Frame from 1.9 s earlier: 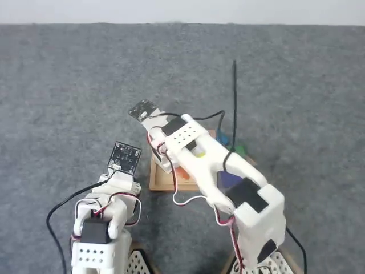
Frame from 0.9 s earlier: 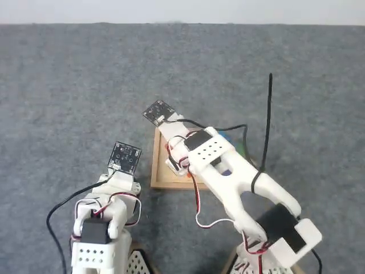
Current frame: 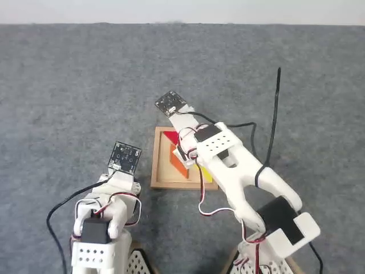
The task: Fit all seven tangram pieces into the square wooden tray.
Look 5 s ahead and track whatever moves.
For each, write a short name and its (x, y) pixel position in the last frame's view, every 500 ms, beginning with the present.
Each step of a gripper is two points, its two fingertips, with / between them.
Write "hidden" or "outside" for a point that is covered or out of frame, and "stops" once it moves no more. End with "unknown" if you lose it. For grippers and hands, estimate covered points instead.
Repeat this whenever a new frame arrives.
orange parallelogram: (179, 161) (179, 162) (176, 169) (175, 172) hidden hidden hidden hidden (194, 180) stops
right gripper: (191, 154)/(194, 159) (182, 159)/(185, 163) (182, 171)/(185, 175) (184, 173)/(188, 177) (175, 171)/(179, 175) (172, 173)/(176, 177) (179, 181)/(183, 185) (193, 181)/(197, 185) (218, 172)/(221, 177) (247, 156)/(249, 164) (232, 147)/(238, 160)

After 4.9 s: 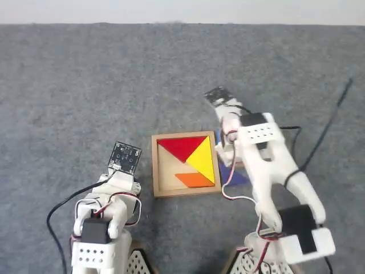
small tan triangle: (246, 162) hidden (246, 162) (247, 163) (250, 165) (252, 166) stops
right gripper: (234, 147)/(239, 159) (225, 147)/(235, 163) (232, 144)/(240, 162) (237, 144)/(243, 162) (244, 145)/(248, 163) (250, 148)/(249, 164) (259, 150)/(250, 163) (262, 149)/(252, 161) (263, 146)/(253, 159) (265, 142)/(254, 155) (262, 154)/(251, 167)

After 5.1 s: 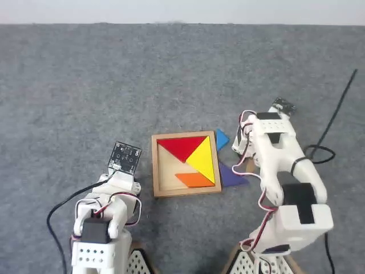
small tan triangle: (254, 165) (256, 163) (259, 155) (236, 153) (204, 154) (186, 155) (184, 156) (184, 156) (184, 157) (183, 161) (180, 167)
right gripper: (262, 155)/(251, 167) (265, 155)/(255, 164) (266, 146)/(258, 156) (240, 144)/(235, 155) (206, 145)/(202, 157) (190, 146)/(184, 160) (198, 130)/(196, 143) (201, 140)/(203, 147) (195, 146)/(198, 151) (192, 151)/(195, 155) (194, 156)/(197, 161)

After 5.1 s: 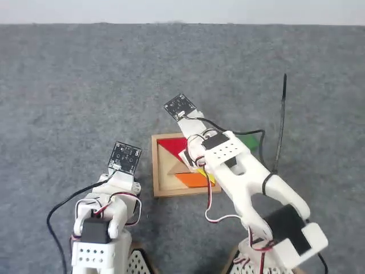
small tan triangle: (179, 169) hidden hidden hidden hidden (188, 170) stops
right gripper: (194, 158)/(197, 162) (177, 162)/(180, 166) (177, 163)/(180, 167) (177, 163)/(181, 167) (179, 165)/(182, 169) (188, 164)/(192, 168) (212, 150)/(215, 155) (231, 139)/(236, 152) (242, 133)/(249, 150) (230, 136)/(238, 153) (202, 142)/(213, 158)

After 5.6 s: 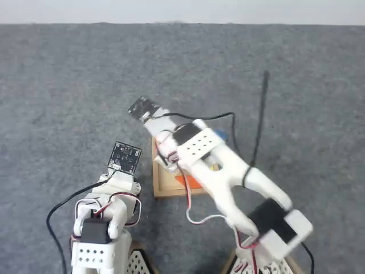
right gripper: (171, 149)/(184, 163) (161, 156)/(175, 170) (166, 151)/(180, 165) (167, 150)/(181, 164) (162, 155)/(177, 169) (168, 154)/(181, 166) (177, 150)/(189, 161) (188, 150)/(199, 162) (203, 160)/(212, 172) (217, 170)/(226, 182) (226, 173)/(234, 186)

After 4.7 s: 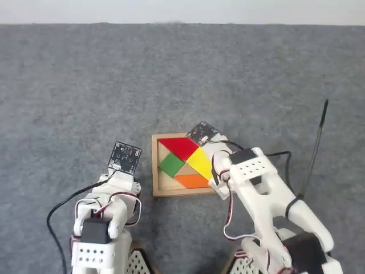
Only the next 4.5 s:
right gripper: (224, 174)/(233, 187) (227, 172)/(235, 185) (231, 170)/(238, 184) (203, 168)/(212, 180) (178, 168)/(189, 179) (163, 171)/(173, 181) (164, 175)/(173, 183) (169, 177)/(176, 184) (181, 176)/(186, 181) (185, 178)/(190, 183)

